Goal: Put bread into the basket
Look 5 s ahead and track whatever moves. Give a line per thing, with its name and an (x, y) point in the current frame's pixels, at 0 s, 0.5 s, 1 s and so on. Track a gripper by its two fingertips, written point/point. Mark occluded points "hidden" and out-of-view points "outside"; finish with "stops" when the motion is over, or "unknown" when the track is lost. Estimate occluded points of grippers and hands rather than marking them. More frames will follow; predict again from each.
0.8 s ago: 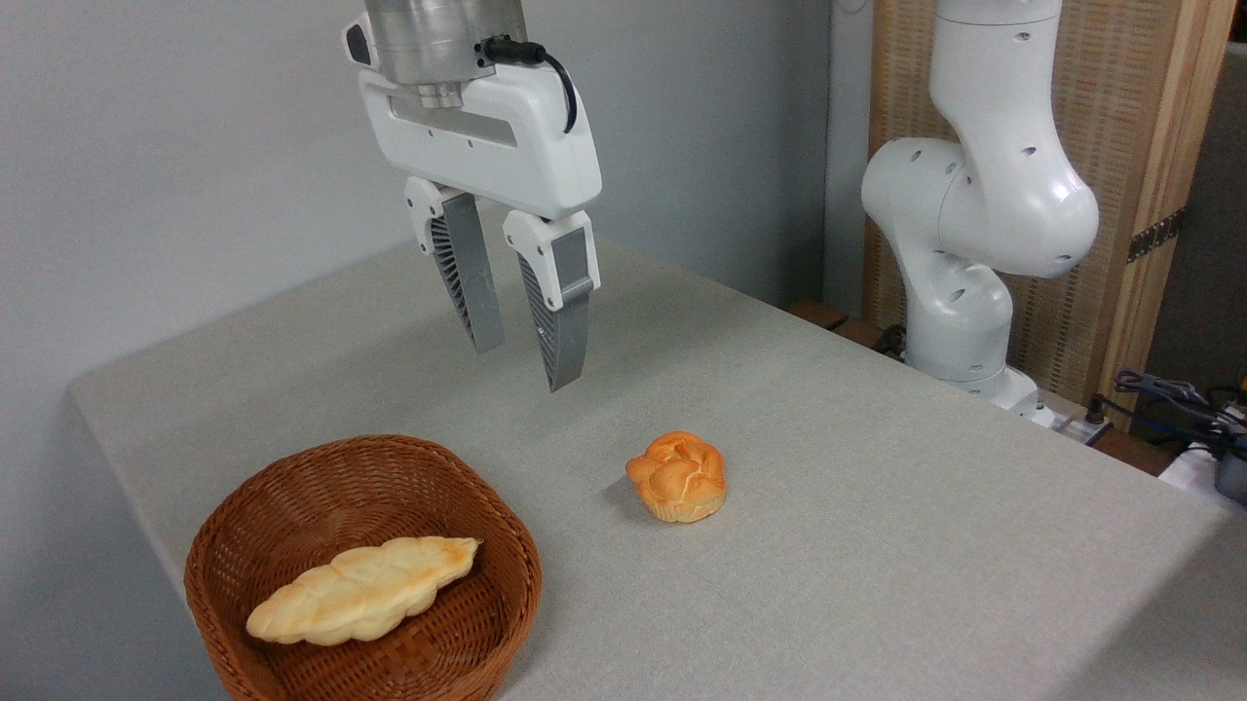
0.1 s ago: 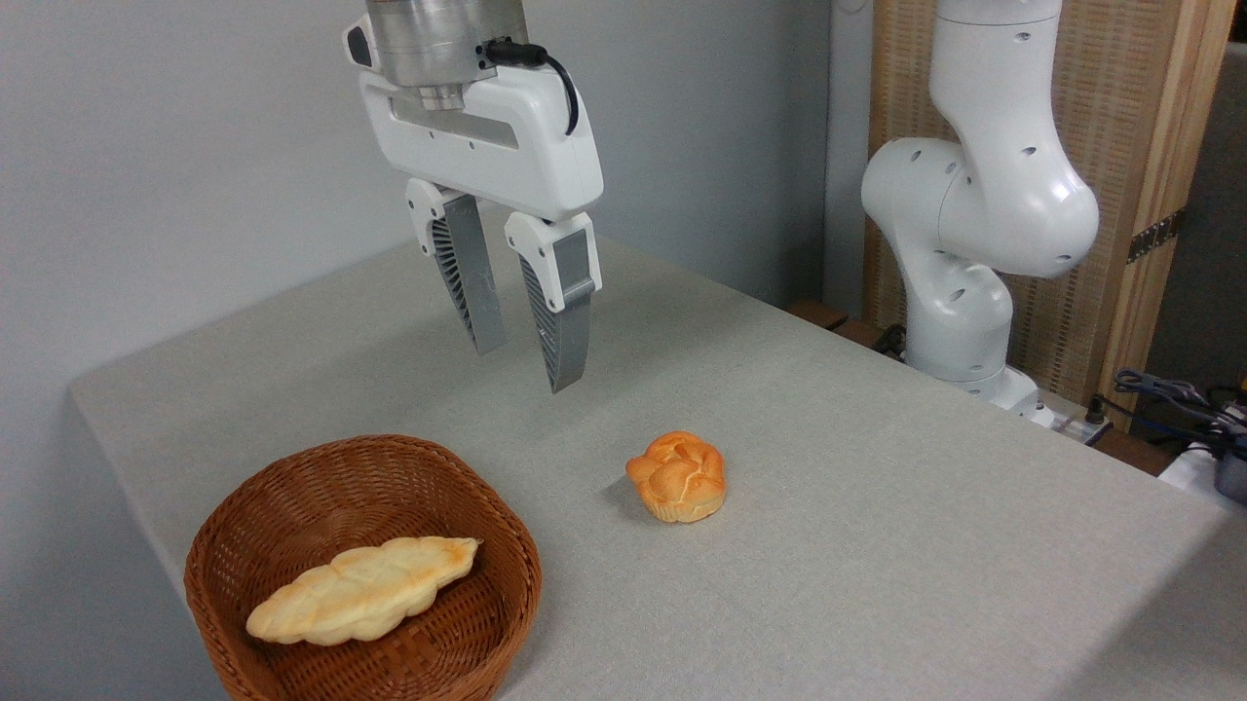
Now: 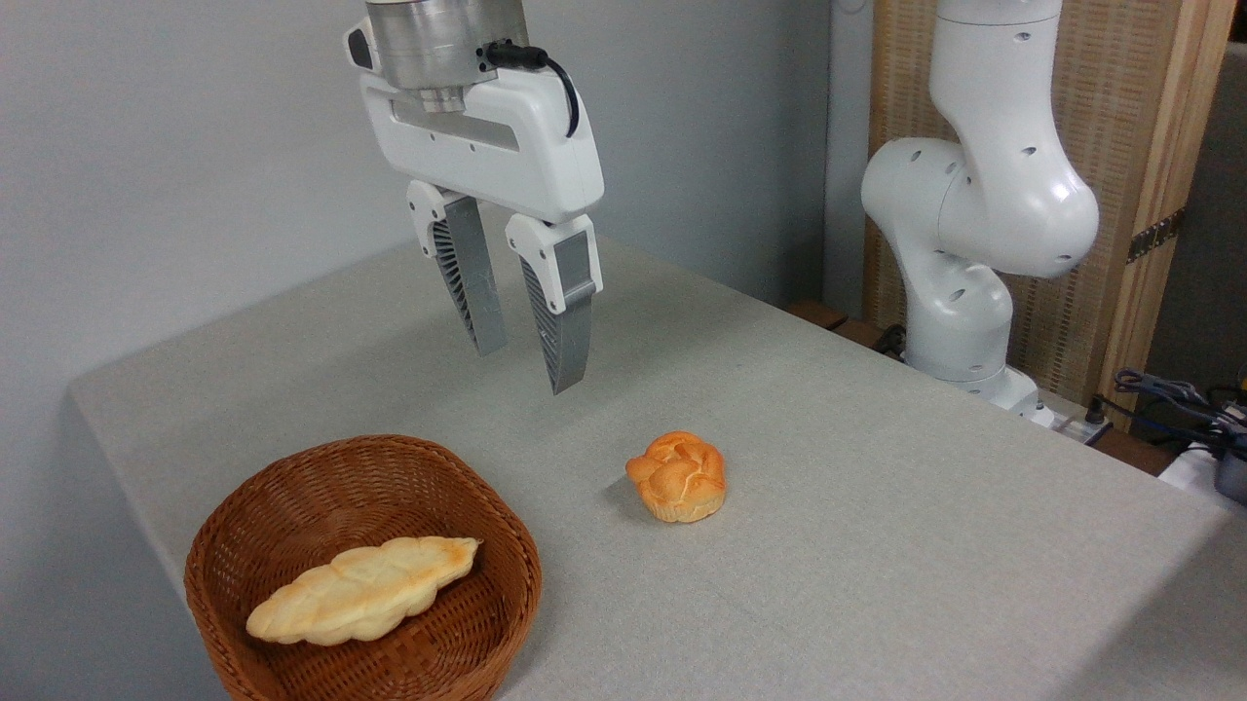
white gripper with gray fingers: (493, 349)/(569, 386) (503, 358)/(579, 397) (544, 362)/(615, 403) (585, 367)/(651, 408) (622, 375)/(683, 418) (641, 399)/(698, 443) (652, 420)/(703, 463) (657, 437)/(702, 478) (662, 453)/(703, 493) (664, 456)/(703, 497) (652, 446)/(684, 481)

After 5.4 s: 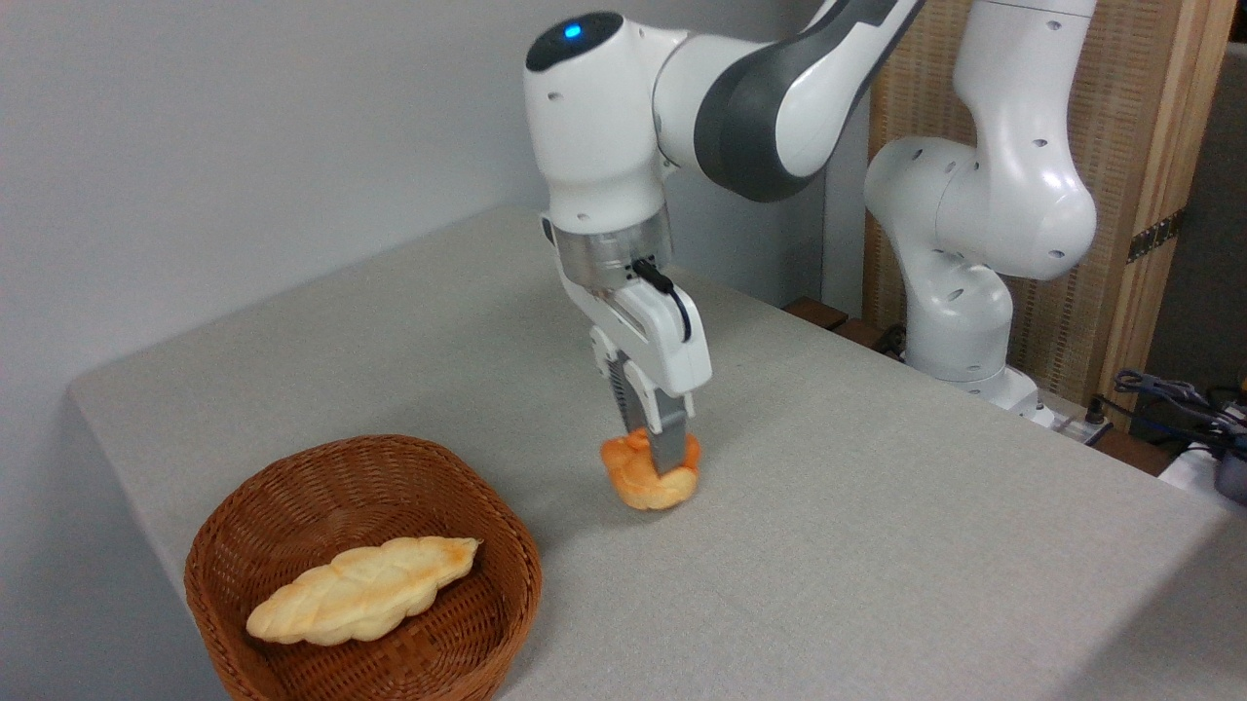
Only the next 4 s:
round golden bread roll: (653, 465) (533, 445) (419, 493) (348, 525) (325, 544) (321, 563) stops
white gripper with gray fingers: (643, 438)/(668, 467) (522, 415)/(554, 446) (409, 458)/(447, 495) (337, 485)/(383, 535) (319, 496)/(378, 555) (308, 489)/(378, 554) (313, 429)/(386, 498) (431, 347)/(508, 402) (483, 350)/(563, 388)

